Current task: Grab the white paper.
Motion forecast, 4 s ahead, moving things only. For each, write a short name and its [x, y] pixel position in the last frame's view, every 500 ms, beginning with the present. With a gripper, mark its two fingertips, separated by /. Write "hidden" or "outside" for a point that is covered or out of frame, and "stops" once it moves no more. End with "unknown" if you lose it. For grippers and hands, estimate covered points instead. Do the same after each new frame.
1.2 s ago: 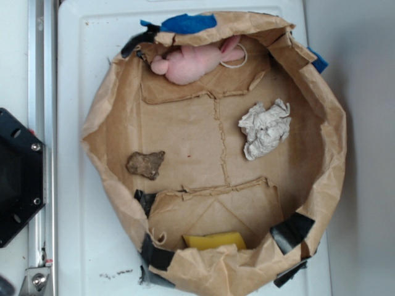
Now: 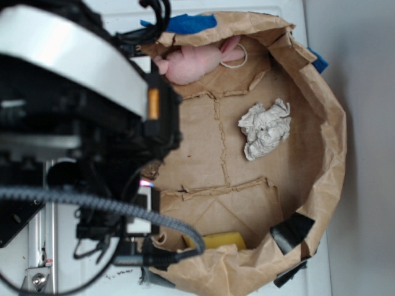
crumpled white paper: [265, 129] [265, 129] [265, 129] [265, 129] [265, 129] [265, 129] [274, 125] [274, 131] [274, 137]
robot's right gripper: [154, 109]/[155, 200] [213, 89]/[221, 161] [240, 93]/[243, 151] [251, 112]/[250, 170] [258, 115]/[255, 175] [259, 117]/[257, 171] [256, 104]/[257, 156] [258, 115]/[259, 144] [251, 129]/[251, 145]

